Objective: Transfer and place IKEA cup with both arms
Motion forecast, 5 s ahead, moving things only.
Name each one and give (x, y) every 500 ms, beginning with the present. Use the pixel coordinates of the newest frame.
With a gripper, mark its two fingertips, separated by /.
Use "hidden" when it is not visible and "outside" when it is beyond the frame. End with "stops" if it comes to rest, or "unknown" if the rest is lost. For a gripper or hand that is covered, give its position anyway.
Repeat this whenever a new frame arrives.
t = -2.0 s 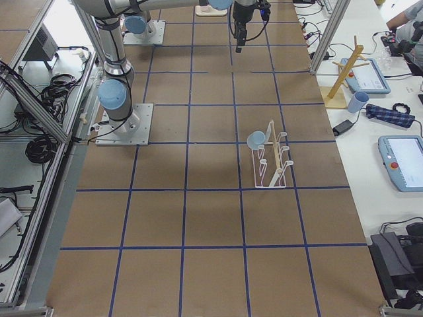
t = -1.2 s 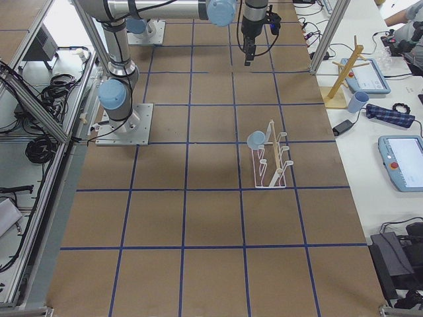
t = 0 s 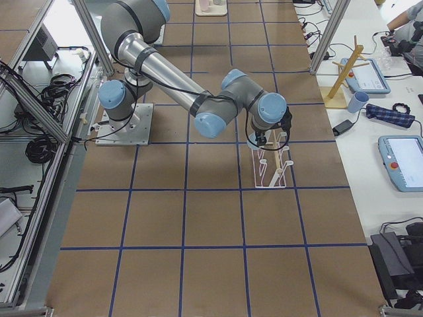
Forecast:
light blue cup: (256, 139) (256, 139) (256, 139) (256, 139) (256, 139) (257, 140) (257, 140) (257, 141) (258, 139) (256, 131) (253, 118)
robot's right gripper: (255, 119)/(258, 140) (258, 125)/(257, 145) (258, 132)/(255, 151) (257, 128)/(253, 147) (258, 128)/(253, 148) (258, 129)/(253, 148) (260, 132)/(255, 150) (260, 133)/(256, 148) (260, 132)/(257, 146) (260, 126)/(256, 140) (257, 119)/(254, 133)

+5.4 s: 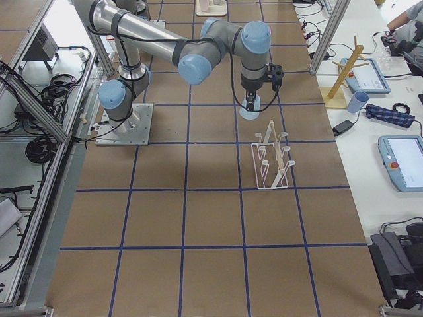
robot's right gripper: (251, 96)/(250, 110) (249, 37)/(250, 52) outside/(255, 17) outside/(246, 6) outside/(238, 3) outside outside outside outside outside outside/(235, 7)

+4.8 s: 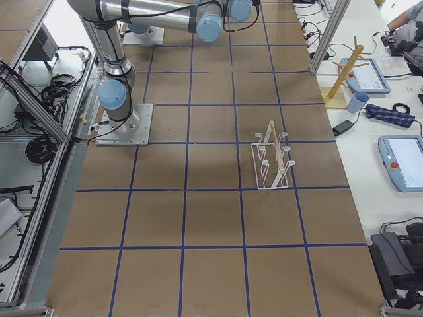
robot's left gripper: outside outside outside outside outside outside outside outside outside (217, 2)/(217, 3) (217, 0)/(217, 4)
robot's right gripper: outside/(234, 3) outside/(236, 21) (231, 34)/(234, 52) (241, 48)/(239, 60) (239, 41)/(236, 54) stops

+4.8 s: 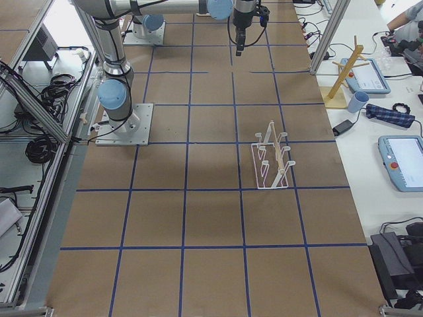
robot's left gripper: (217, 2)/(217, 4) outside outside outside outside outside stops

